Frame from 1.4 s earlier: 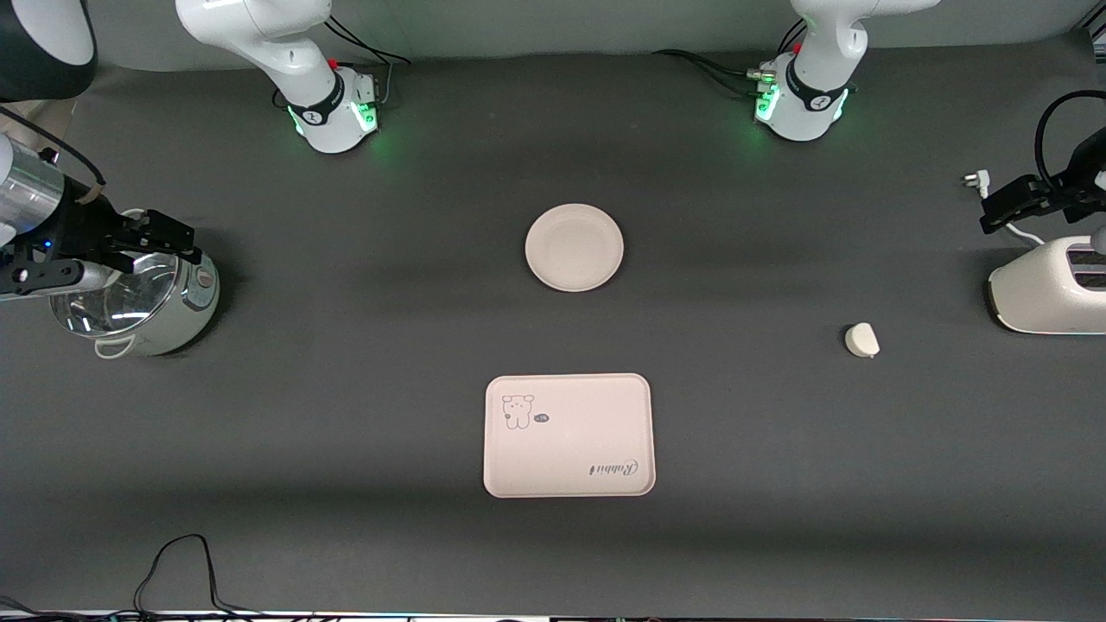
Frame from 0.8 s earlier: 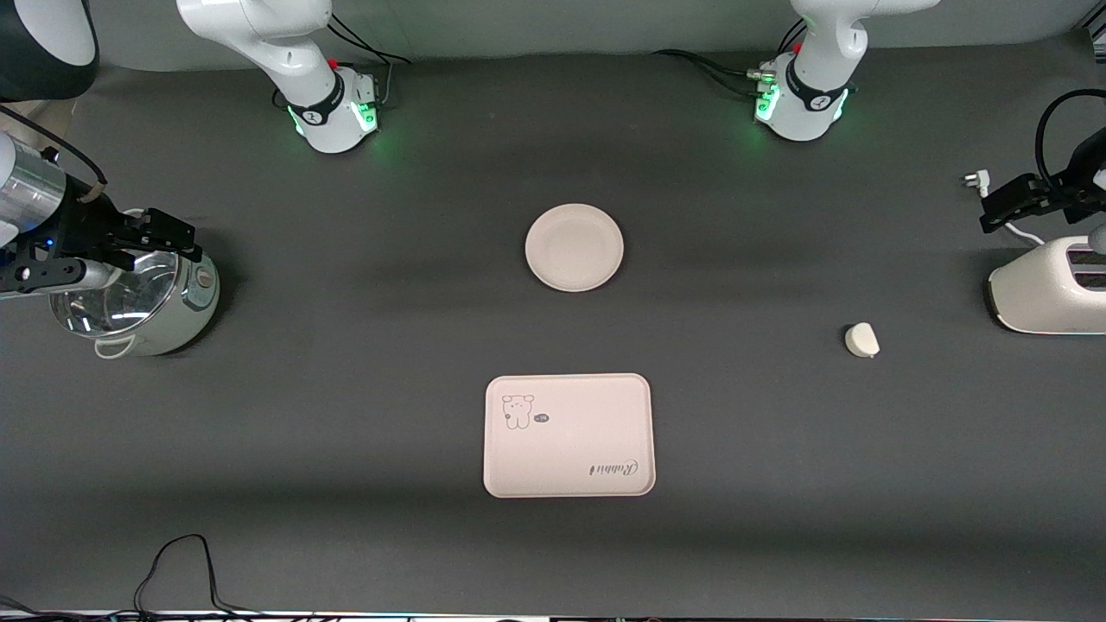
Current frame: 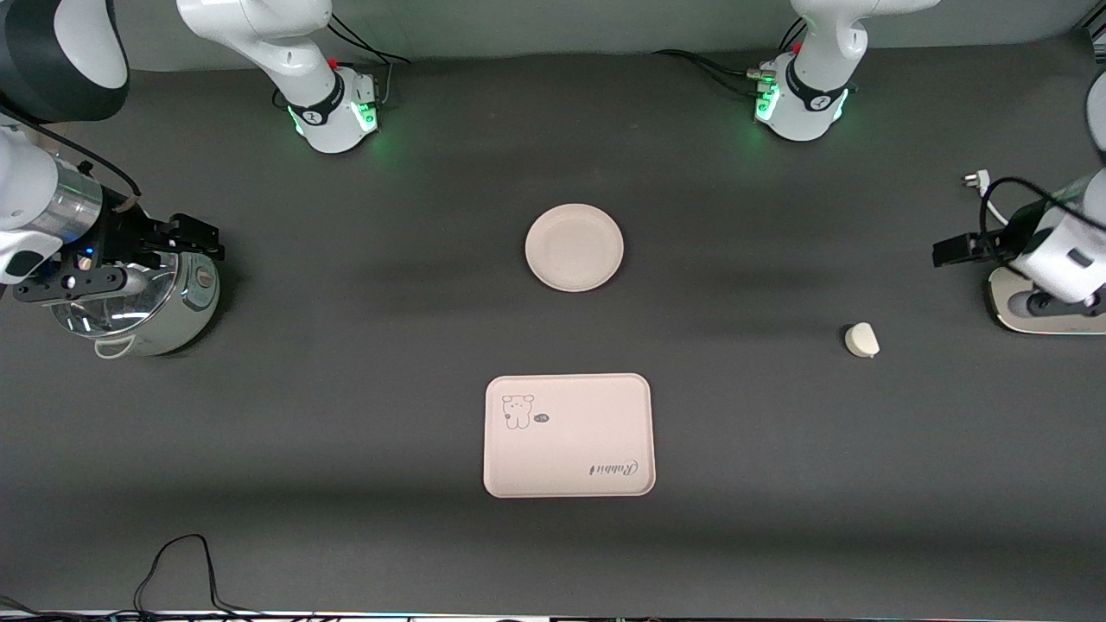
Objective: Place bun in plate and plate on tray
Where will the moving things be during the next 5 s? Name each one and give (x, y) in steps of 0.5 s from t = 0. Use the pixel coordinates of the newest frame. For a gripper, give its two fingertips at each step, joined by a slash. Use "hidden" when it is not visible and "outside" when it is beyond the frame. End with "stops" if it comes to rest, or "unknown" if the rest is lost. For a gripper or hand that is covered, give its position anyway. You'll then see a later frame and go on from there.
small white bun: (862, 340) (862, 340) (862, 340) (862, 340) (868, 336) (873, 331) (939, 281) (967, 238) (847, 249) hidden hidden
robot's left gripper: (939, 259)/(1006, 253) (889, 299)/(944, 294) (856, 316)/(904, 311) (849, 339)/(894, 333) (845, 344)/(880, 338) (854, 339)/(872, 337) (923, 293)/(945, 290) (968, 227)/(995, 224) (789, 255)/(815, 251) (608, 248)/(630, 240) (557, 236)/(575, 229)
robot's right gripper: (162, 263)/(221, 254) (177, 272)/(236, 262) (199, 285)/(258, 274) (249, 297)/(306, 288) (274, 302)/(329, 294) (290, 311)/(344, 302) (300, 312)/(354, 303) (335, 305)/(389, 298) (344, 311)/(397, 303) stops

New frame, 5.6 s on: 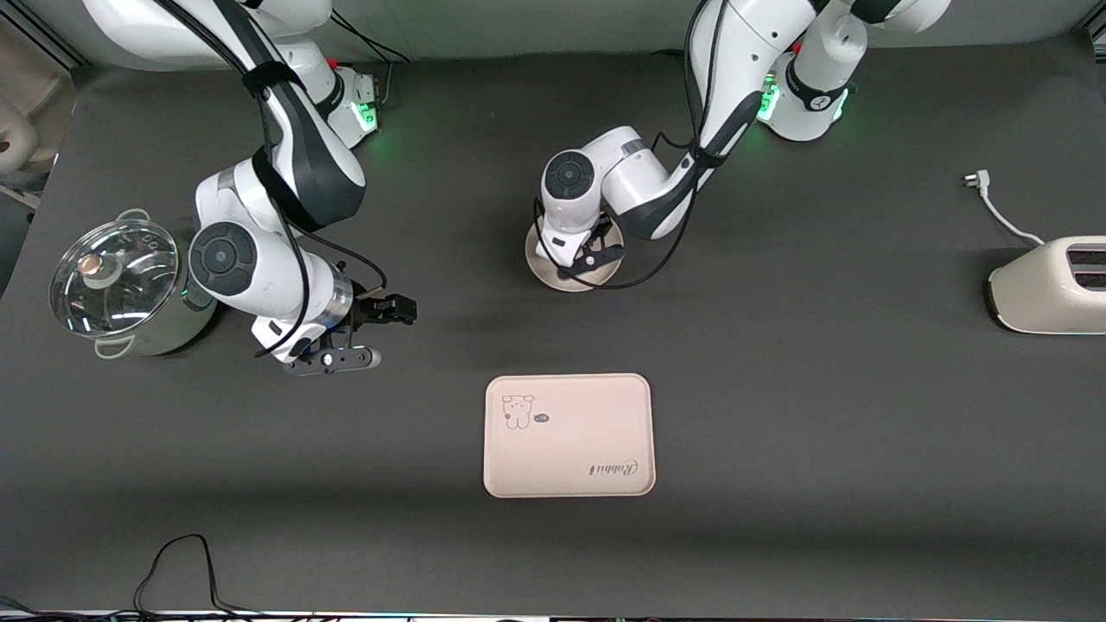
small white bun: hidden hidden (581, 247) (581, 247) (581, 247) (581, 247) (581, 247) (585, 249) (593, 253) (610, 263) (607, 304)
round cream plate: (574, 247) (574, 247) (574, 247) (574, 247) (574, 247) (574, 247) (574, 247) (578, 249) (586, 254) (601, 264) (600, 302)
robot's left gripper: (564, 251)/(587, 242) (563, 261)/(603, 242) (690, 314)/(741, 290) (865, 327)/(926, 304) (975, 280)/(1042, 262) (957, 243)/(1023, 227) (979, 250)/(1054, 235) (999, 257)/(1077, 241) (1001, 255)/(1081, 240) (984, 255)/(1057, 242) (979, 256)/(1053, 244)
robot's right gripper: (357, 325)/(408, 319) (365, 326)/(416, 320) (435, 307)/(484, 301) (493, 279)/(538, 275) (494, 269)/(537, 264) (507, 260)/(545, 254) (513, 257)/(545, 251) (532, 253)/(534, 252) (537, 256)/(539, 256) (548, 263)/(550, 263) (534, 296)/(536, 296)

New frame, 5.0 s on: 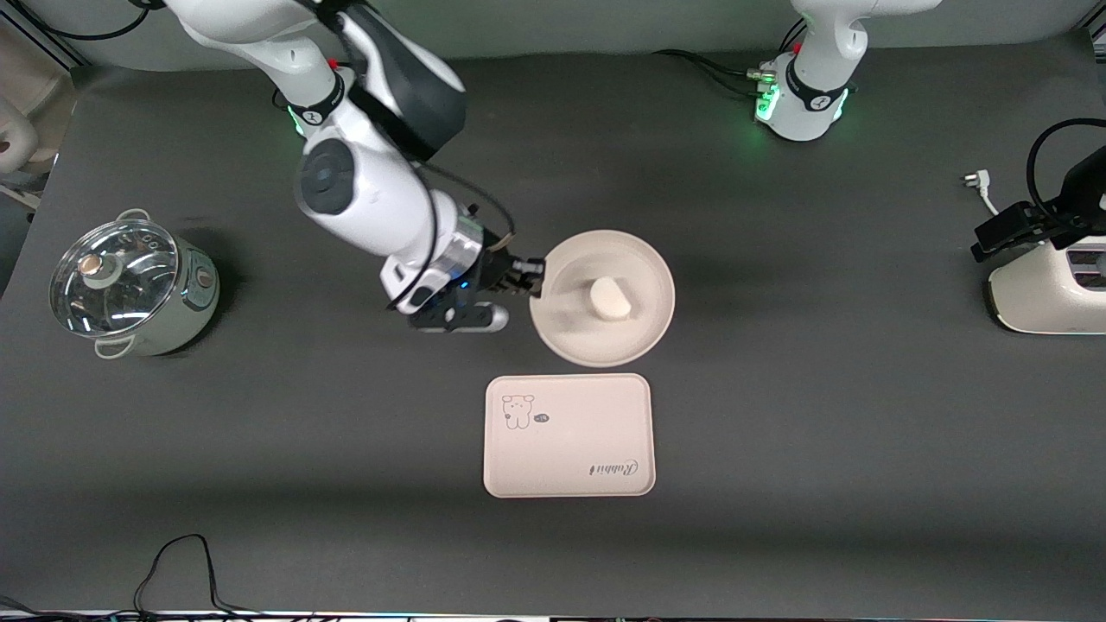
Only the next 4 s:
small white bun: (608, 299) (572, 396) (572, 417) (572, 439) stops
round cream plate: (601, 297) (563, 392) (565, 414) (567, 435) stops
robot's left gripper: (979, 256)/(1052, 244) (984, 256)/(1057, 244) (970, 271)/(1042, 260) (979, 267)/(1051, 255) (997, 258)/(1070, 245) (1000, 254)/(1074, 240) (1000, 234)/(1074, 221) (985, 238)/(1057, 227) (974, 237)/(1047, 228)
robot's right gripper: (535, 293)/(537, 293) (505, 380)/(507, 381) (514, 415)/(515, 416) (513, 421)/(520, 423) (495, 412)/(532, 419) (401, 393)/(452, 388) (215, 305)/(271, 308) (182, 268)/(242, 272) (184, 271)/(243, 274)

